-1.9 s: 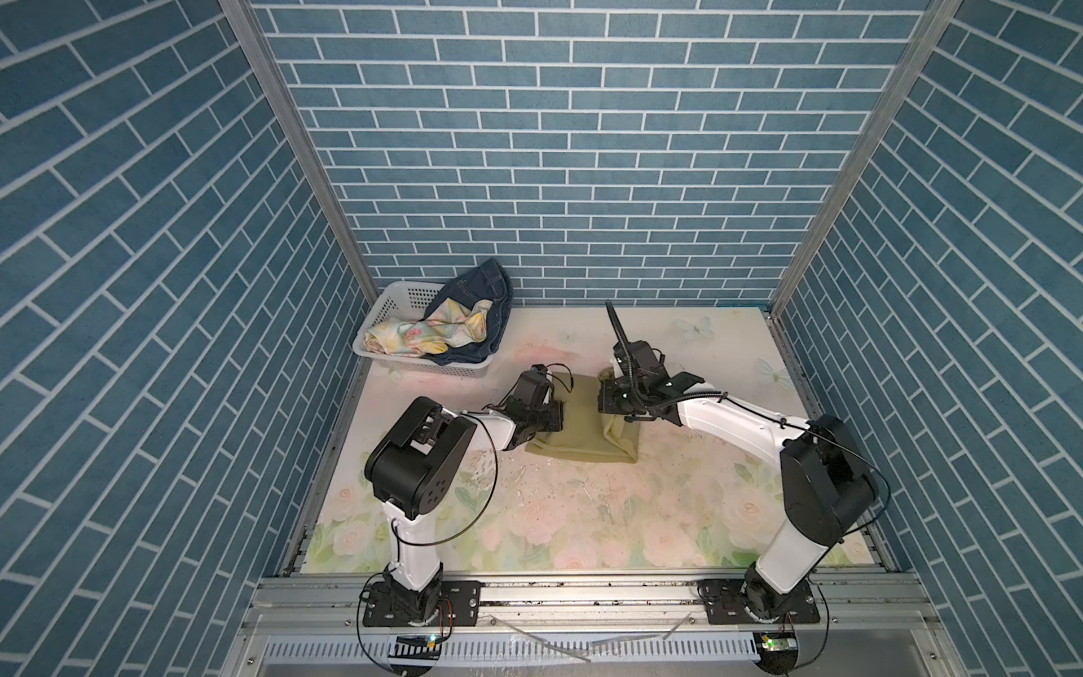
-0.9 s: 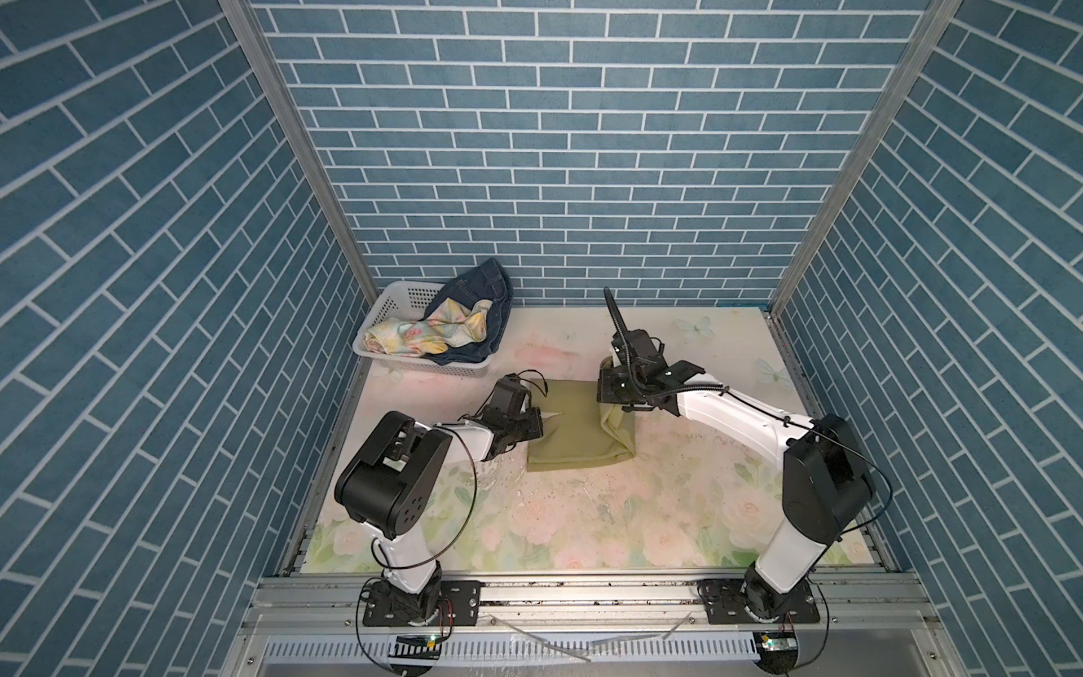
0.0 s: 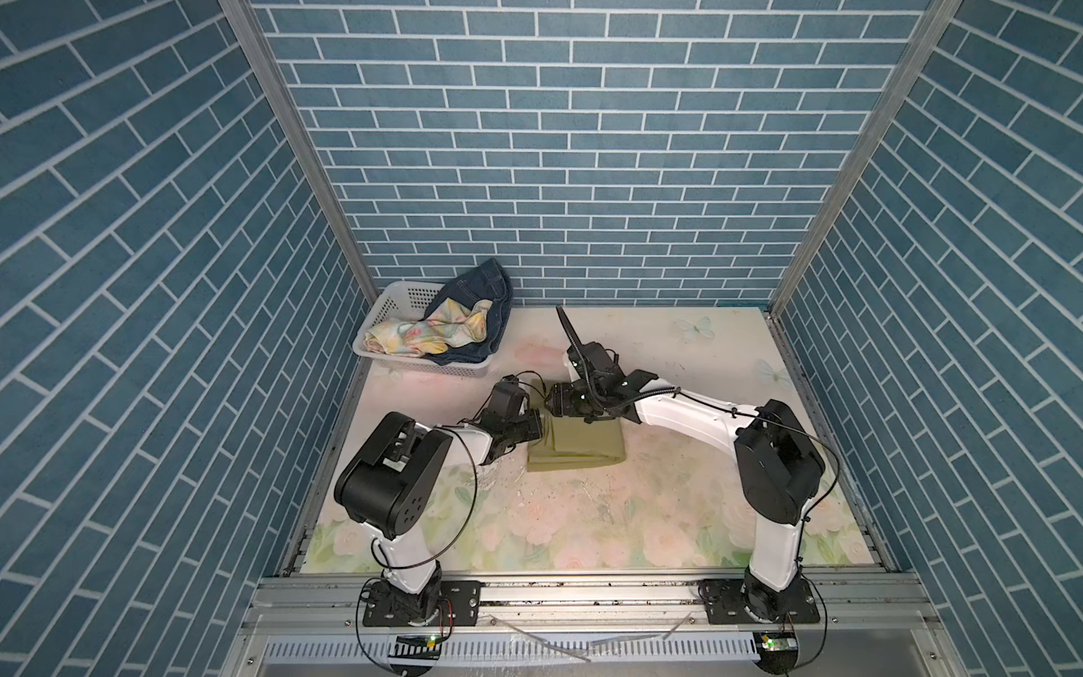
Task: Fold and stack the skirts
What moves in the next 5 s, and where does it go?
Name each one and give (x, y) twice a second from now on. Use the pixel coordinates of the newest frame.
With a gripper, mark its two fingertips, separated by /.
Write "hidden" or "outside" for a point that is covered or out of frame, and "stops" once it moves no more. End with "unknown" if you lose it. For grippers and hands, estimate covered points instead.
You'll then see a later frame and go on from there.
olive green skirt: (575, 427) (602, 430) (616, 433) stops
robot's left gripper: (538, 425)/(539, 424) (546, 429)/(547, 428) (567, 439)/(576, 438) (549, 434)/(564, 431) (554, 419)/(568, 417) (559, 411)/(566, 410) stops
robot's right gripper: (545, 403)/(566, 403) (598, 389)/(621, 393) (613, 398)/(640, 399) (598, 427)/(624, 422) (588, 437)/(614, 431) (599, 436)/(599, 435) (600, 433)/(601, 433) (597, 427)/(598, 427) (593, 428)/(594, 428) (586, 430)/(587, 429) (577, 432)/(578, 432)

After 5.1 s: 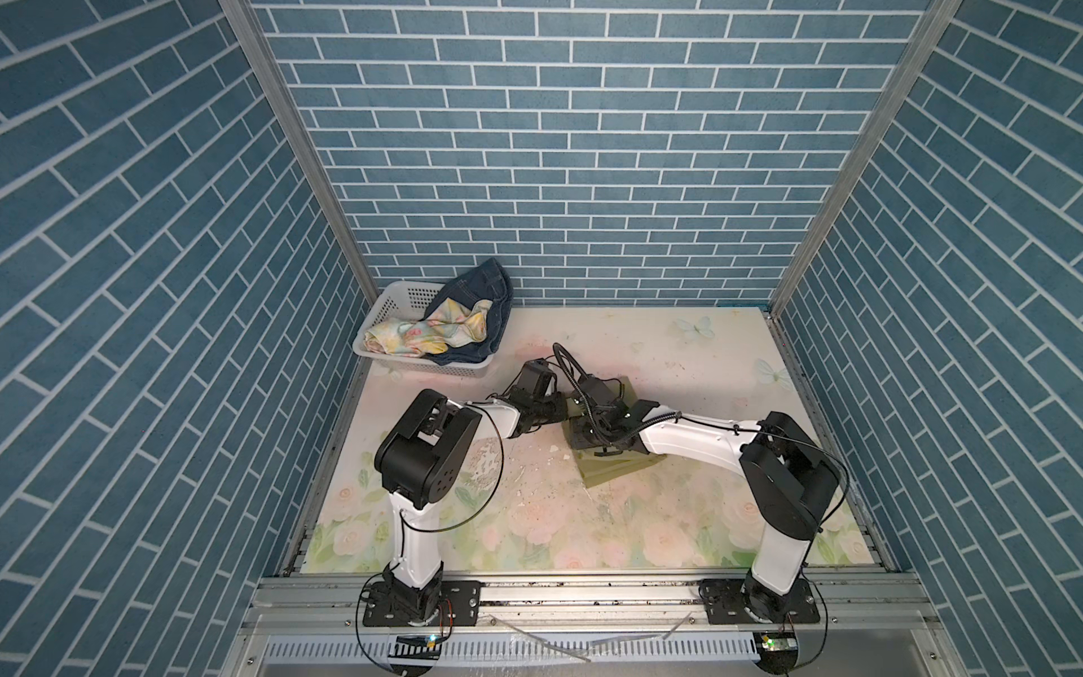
robot's left gripper: (563, 409)/(565, 409) (548, 412)/(560, 410) (543, 396)/(555, 394) (588, 417)/(598, 418) (583, 420)/(588, 420) stops
robot's right gripper: (575, 433)/(576, 432) (580, 426)/(597, 424) (629, 399)/(649, 403) (644, 389)/(663, 396) (630, 393)/(646, 399) (615, 391)/(624, 395) (624, 387)/(634, 389) (636, 438)/(646, 439) (637, 391)/(658, 396) (620, 390)/(641, 390) (618, 390)/(626, 389)

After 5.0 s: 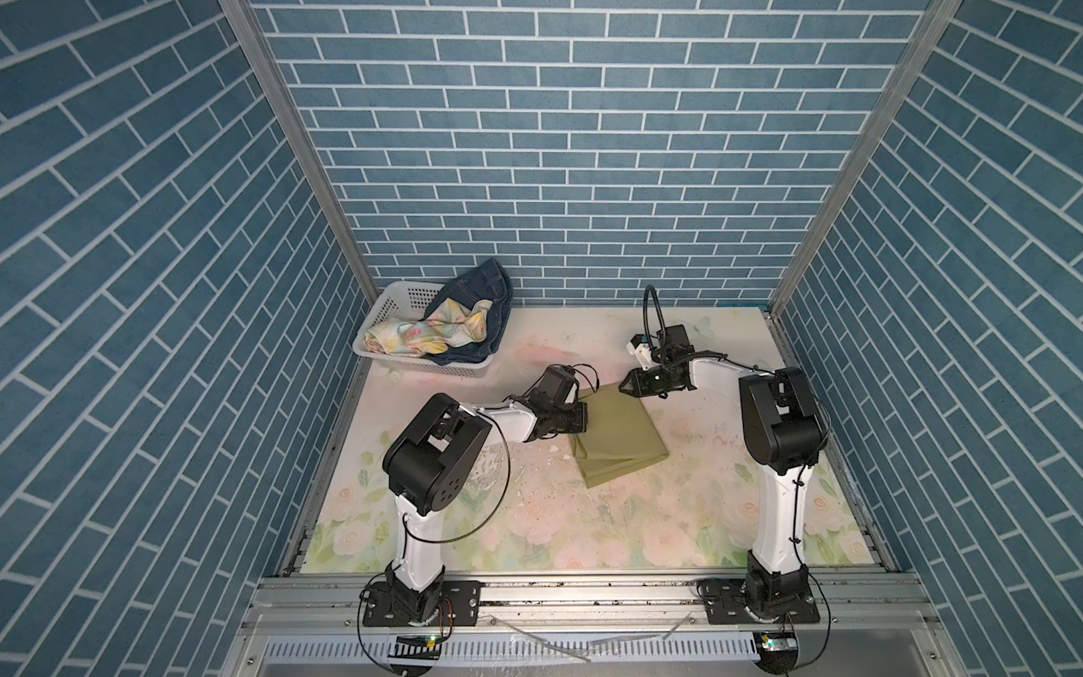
olive green skirt: (616, 433) (632, 419) (687, 366) (723, 342) (726, 340) stops
robot's left gripper: (585, 421)/(588, 421) (575, 413)/(597, 412) (559, 402)/(585, 401) (553, 403)/(578, 401) (547, 402)/(571, 398) (542, 402)/(569, 399) (518, 386)/(557, 382) (468, 347)/(512, 341) (417, 339)/(455, 323) (428, 324)/(464, 311) (399, 345)/(433, 328)
robot's right gripper: (618, 390)/(626, 389) (625, 386)/(626, 386) (733, 353)/(734, 354) (777, 337)/(778, 338) (773, 350)/(773, 352) (773, 341)/(772, 366) (784, 328)/(799, 361) (695, 326)/(725, 339) (599, 359)/(626, 348) (586, 359)/(610, 347) (583, 364)/(606, 352)

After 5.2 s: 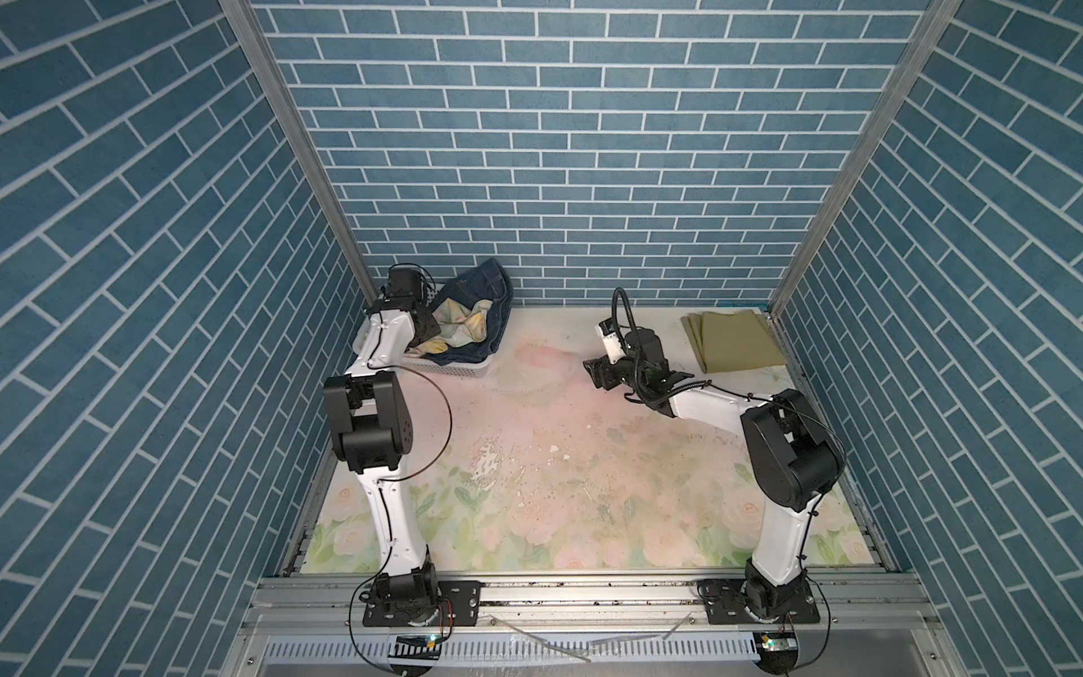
pastel floral skirt: (431, 330) (438, 321) (460, 301) (529, 319) (617, 380) (620, 424) stops
robot's left gripper: (408, 341)/(428, 330) (425, 289)/(425, 288) (466, 208)/(467, 208) (562, 208)/(563, 208) (608, 260)/(609, 260) (530, 348)/(570, 350) (508, 422)/(547, 422) (493, 453)/(532, 453) (494, 453)/(533, 452) (513, 461)/(532, 461) (530, 440)/(530, 440)
robot's right gripper: (583, 363)/(606, 352) (587, 361)/(609, 350) (617, 334)/(642, 331) (663, 330)/(690, 332) (691, 335)/(722, 338) (692, 366)/(725, 369) (678, 416)/(710, 421) (638, 440)/(668, 439) (621, 441)/(632, 440) (670, 426)/(696, 431) (691, 447)/(717, 459)

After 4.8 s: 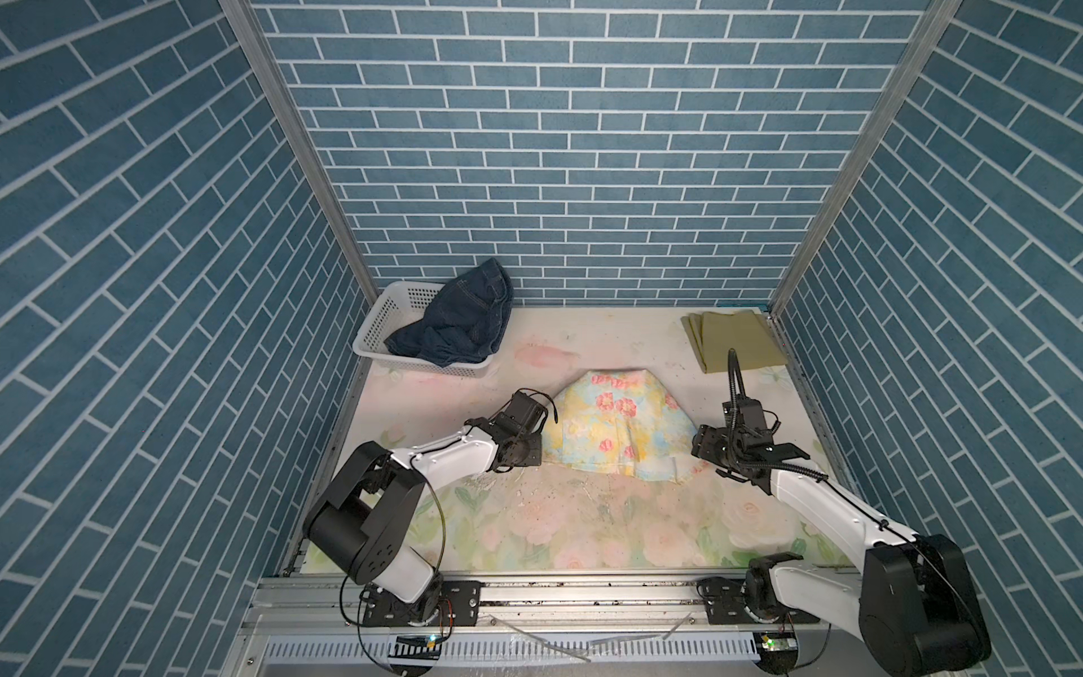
pastel floral skirt: (616, 427) (623, 412) (630, 398) (626, 384) (624, 372) (643, 344) (623, 424) (618, 445) stops
robot's left gripper: (527, 452)/(528, 452) (530, 430)/(531, 430) (534, 334)/(536, 334) (513, 324)/(514, 325) (518, 311)/(519, 311) (533, 331)/(533, 331) (490, 415)/(530, 416) (516, 420)/(555, 423) (530, 386)/(566, 389) (527, 366)/(560, 367) (549, 369)/(551, 369)
robot's right gripper: (694, 440)/(723, 452) (691, 446)/(691, 446) (743, 340)/(744, 340) (752, 332)/(753, 332) (736, 314)/(737, 315) (744, 336)/(745, 337) (712, 421)/(746, 433) (699, 415)/(728, 430) (694, 386)/(717, 400) (684, 364)/(703, 375) (674, 371)/(675, 372)

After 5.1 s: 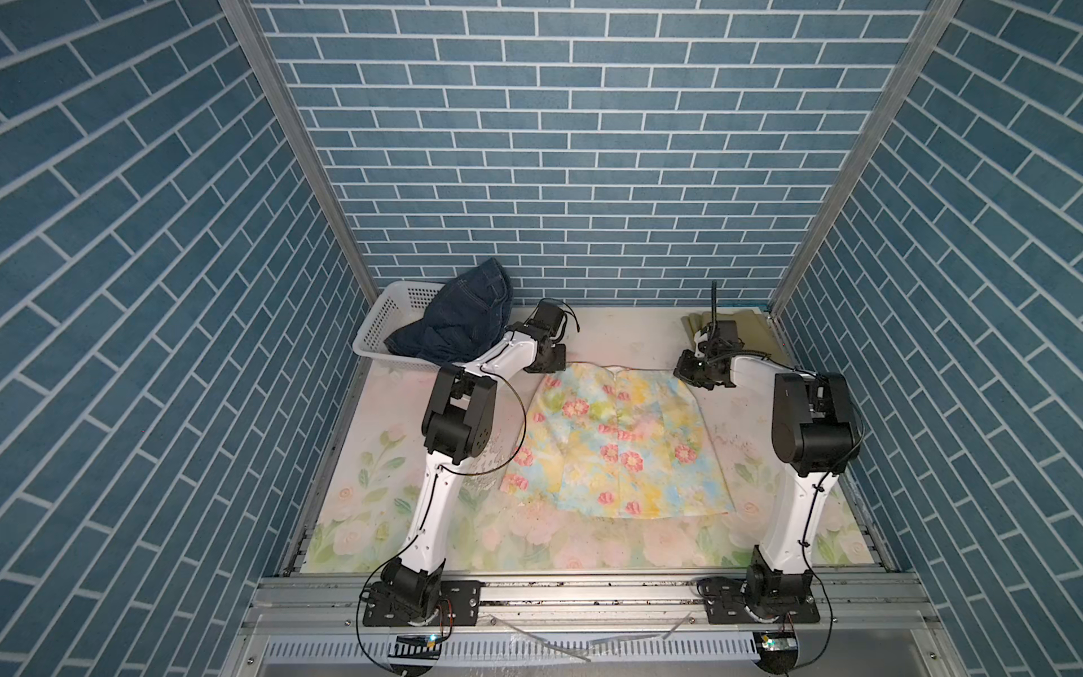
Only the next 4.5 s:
pastel floral skirt: (618, 443) (621, 405) (628, 396) (630, 403) (617, 415) (605, 427) (601, 432) (601, 432) (608, 434) (624, 438)
robot's left gripper: (552, 366)/(552, 366) (546, 333)/(547, 333) (532, 342)/(533, 342) (524, 342)/(526, 342) (521, 354)/(521, 354) (508, 359)/(538, 358) (502, 414)/(534, 417) (488, 449)/(521, 451) (490, 459)/(520, 459) (505, 461)/(522, 462)
robot's right gripper: (675, 372)/(676, 372) (700, 326)/(701, 327) (727, 317)/(729, 317) (770, 333)/(771, 333) (678, 345)/(679, 345) (667, 346)/(693, 355) (687, 424)/(713, 434) (693, 453)/(716, 463) (704, 455)/(705, 456) (726, 425)/(727, 425)

